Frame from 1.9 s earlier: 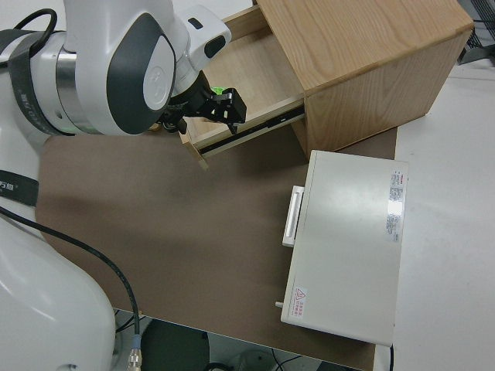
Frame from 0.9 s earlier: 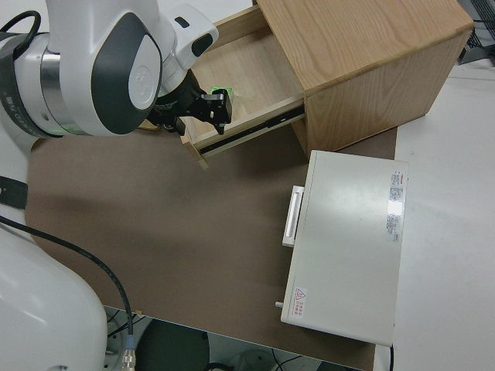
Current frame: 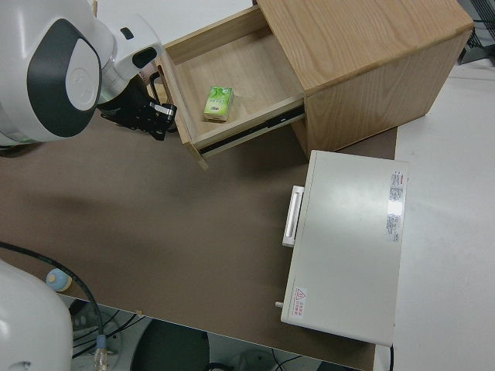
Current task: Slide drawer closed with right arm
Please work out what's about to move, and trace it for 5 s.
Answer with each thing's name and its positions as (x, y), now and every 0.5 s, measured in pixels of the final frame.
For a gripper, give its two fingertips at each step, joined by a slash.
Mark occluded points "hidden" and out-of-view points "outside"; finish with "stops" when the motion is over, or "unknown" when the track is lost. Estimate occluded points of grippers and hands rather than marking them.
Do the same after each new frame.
robot's right gripper: (163, 137)/(162, 137) (130, 143)/(129, 143) (102, 156)/(102, 156) (93, 161)/(93, 161) (100, 157)/(100, 157) (108, 156)/(108, 156) (119, 155)/(119, 155) (140, 151)/(140, 151) (158, 149)/(158, 148) (169, 149)/(169, 149) (173, 150)/(173, 150)

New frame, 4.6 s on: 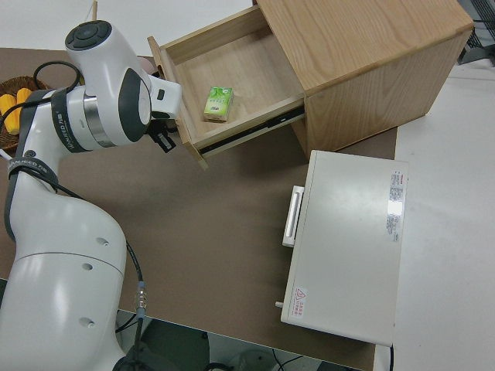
wooden drawer with black handle: (229, 85) (240, 81) (250, 77) (263, 71) (276, 66) (290, 60) (303, 55) (315, 50) (323, 46) stops
green tissue pack: (218, 104) (229, 99) (241, 94) (253, 89) (267, 83) (280, 78) (288, 75) hidden hidden hidden hidden
robot's right gripper: (170, 150)/(170, 150) (175, 150)/(175, 150) (197, 147)/(197, 147) (213, 144)/(212, 144) (233, 139)/(233, 139) (252, 137)/(252, 137) (267, 134)/(267, 134) (285, 132)/(285, 132) (294, 132)/(294, 132) (293, 133)/(293, 132) (257, 127)/(257, 127)

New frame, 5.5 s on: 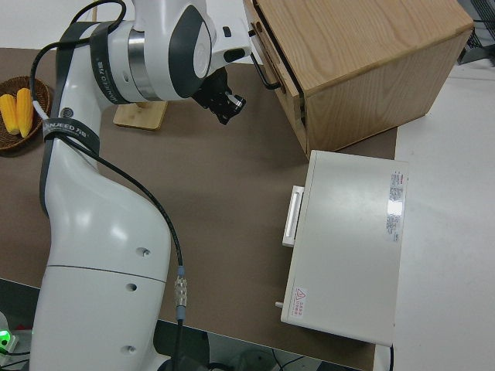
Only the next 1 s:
robot's right gripper: (226, 121)/(226, 121) (232, 127)/(216, 123) (244, 127)/(200, 123)

